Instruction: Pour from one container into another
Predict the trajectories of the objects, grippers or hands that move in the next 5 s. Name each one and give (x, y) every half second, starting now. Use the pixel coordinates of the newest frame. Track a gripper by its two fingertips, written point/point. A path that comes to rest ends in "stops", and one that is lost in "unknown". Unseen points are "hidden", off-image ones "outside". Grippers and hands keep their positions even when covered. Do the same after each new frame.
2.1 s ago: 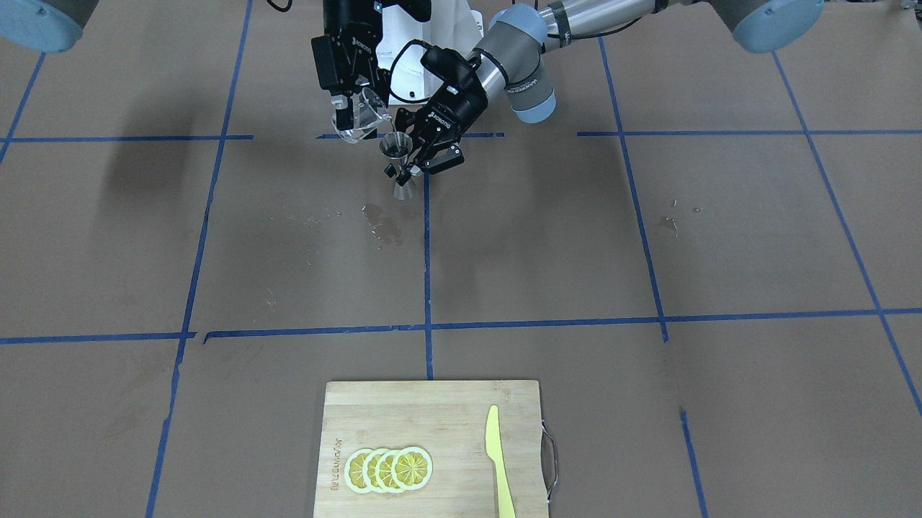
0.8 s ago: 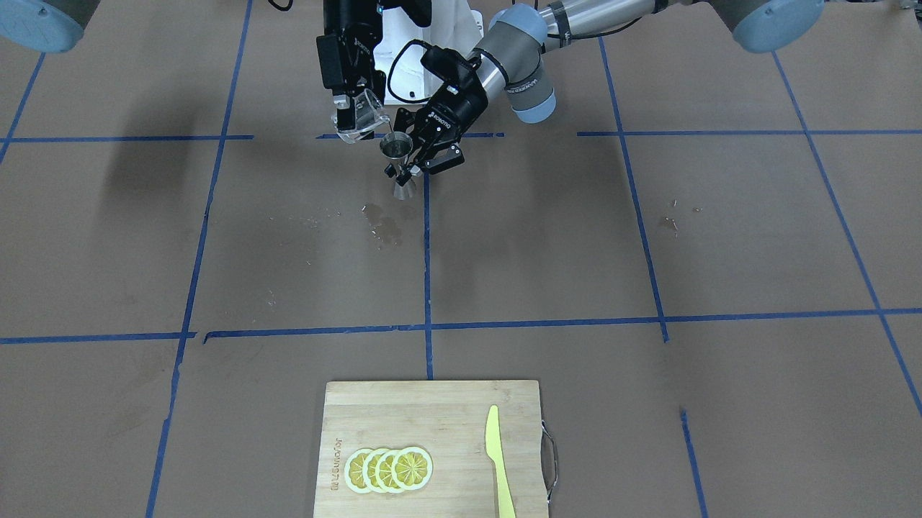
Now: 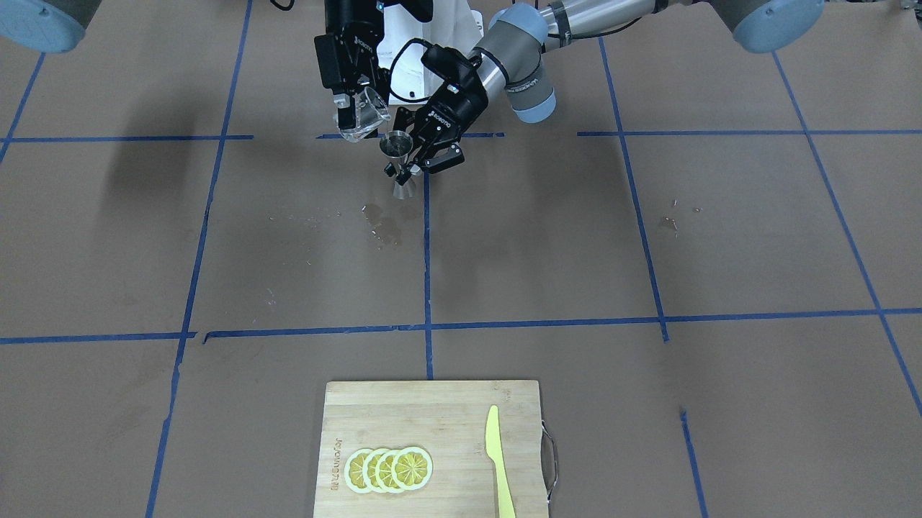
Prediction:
clear glass measuring cup: (363, 114) (352, 115) (341, 116) (324, 121) (285, 143) (246, 164) stops
steel jigger: (399, 164) (416, 164) (433, 164) (468, 164) (561, 166) (654, 168) (693, 175) (732, 181) (726, 183) (715, 175) (704, 171)
robot's left gripper: (397, 183)/(388, 176) (396, 183)/(387, 176) (403, 182)/(394, 175) (469, 186)/(458, 179) (544, 180)/(531, 175) (653, 187)/(640, 184) (733, 192)/(721, 190) (745, 196)/(733, 194) (729, 199)/(717, 197) (714, 192)/(704, 189) (703, 186)/(692, 184)
robot's right gripper: (369, 140)/(349, 132) (382, 134)/(355, 129) (381, 128)/(345, 127) (340, 150)/(301, 150) (296, 176)/(257, 179) (267, 189)/(227, 191) stops

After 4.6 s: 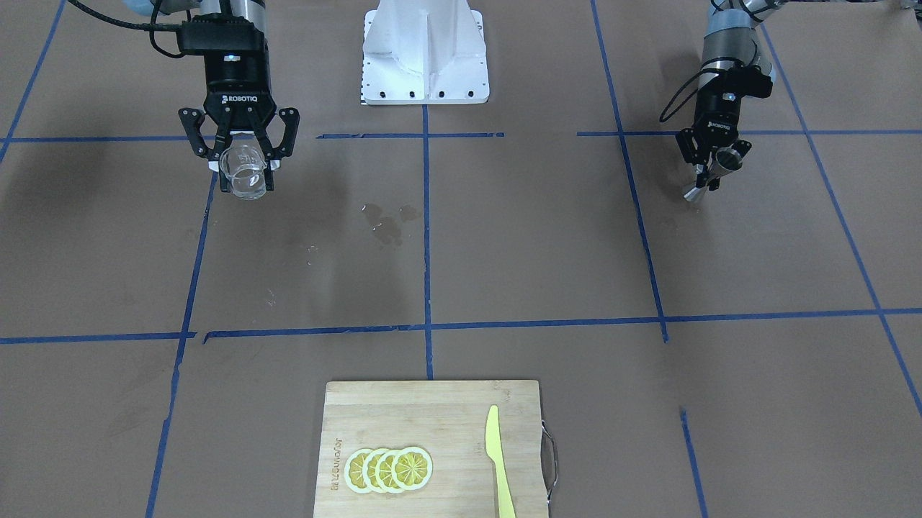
steel jigger: (713, 174) (703, 171) (696, 171) (692, 173) (690, 173) stops
robot's left gripper: (712, 191)/(702, 189) (702, 185)/(691, 183) (695, 187)/(684, 185) (690, 188)/(680, 185) (689, 187)/(678, 185) (687, 187)/(676, 185) (685, 187)/(675, 185) (684, 187)/(674, 185) (683, 188)/(671, 184) (699, 186)/(657, 175) (700, 183)/(655, 171)

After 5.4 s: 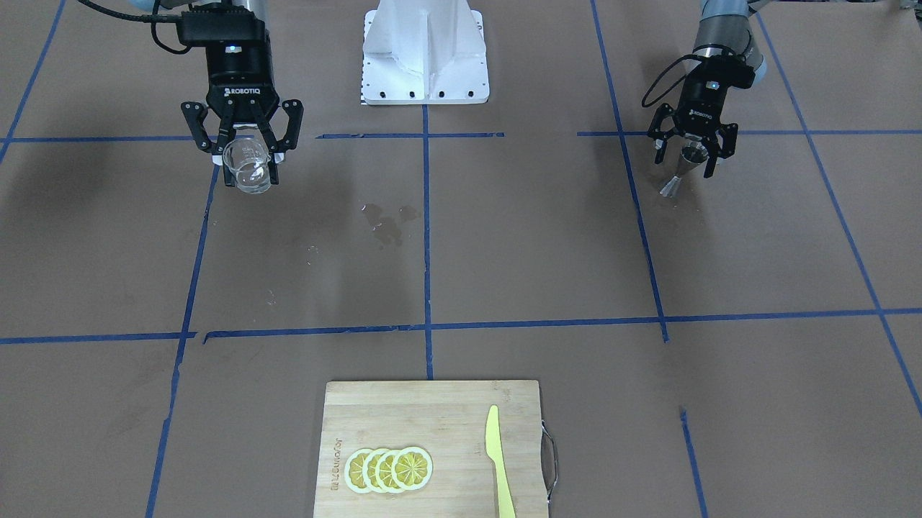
clear glass measuring cup: (249, 163) (249, 163) (249, 164) (250, 166) (252, 169) (253, 173) (253, 182) (253, 194) (251, 205) (246, 214) (242, 223)
robot's left gripper: (705, 178)/(659, 165) (717, 170)/(671, 156) (739, 160)/(691, 146) (774, 154)/(723, 139) (840, 169)/(785, 156) (907, 208)/(846, 197) outside/(899, 220) outside/(914, 208) outside/(909, 199) outside outside
robot's right gripper: (269, 189)/(230, 190) (270, 189)/(231, 190) (270, 190)/(231, 191) (270, 191)/(231, 193) (271, 194)/(232, 195) (273, 196)/(234, 198) (274, 208)/(237, 209) (272, 218)/(236, 218) (269, 228)/(234, 228) (270, 233)/(235, 232) (268, 240)/(234, 239)

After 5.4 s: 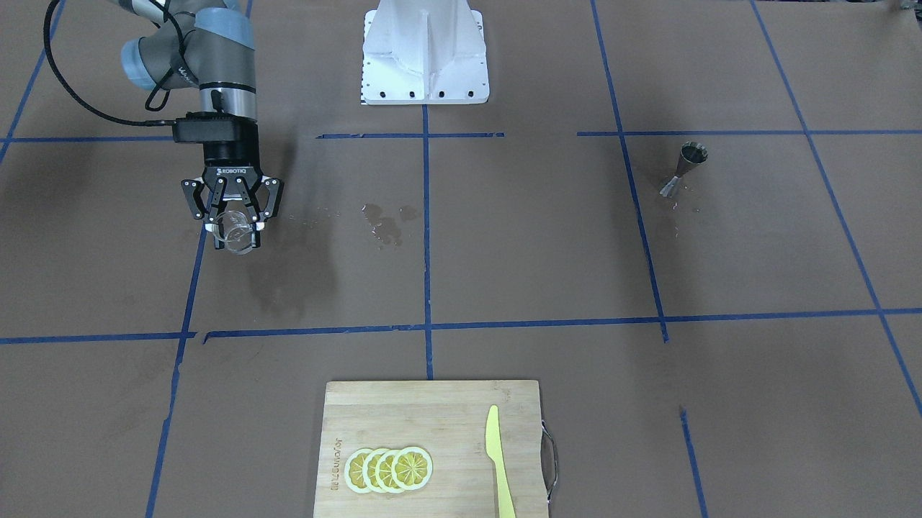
clear glass measuring cup: (238, 230) (215, 225) (193, 219) (177, 214) (180, 212) stops
robot's right gripper: (253, 252)/(221, 253) (193, 250)/(161, 250) (187, 240)/(157, 240) (192, 233)/(164, 233) (199, 229)/(171, 230) stops

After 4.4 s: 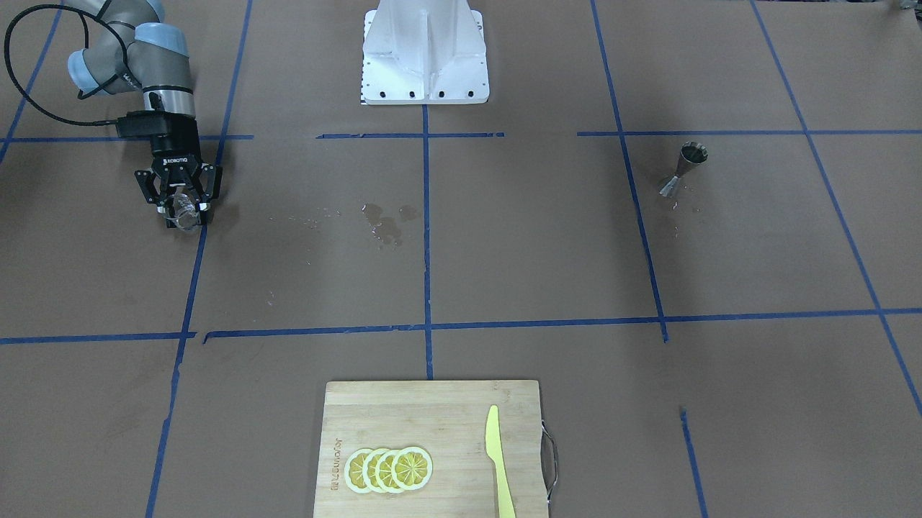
robot's right gripper: (201, 229)/(174, 231) (202, 229)/(175, 231) (206, 226)/(171, 229) (210, 223)/(169, 226) (213, 205)/(163, 211) (198, 171)/(148, 180) (171, 159)/(118, 168) (97, 176)/(40, 186) outside outside outside

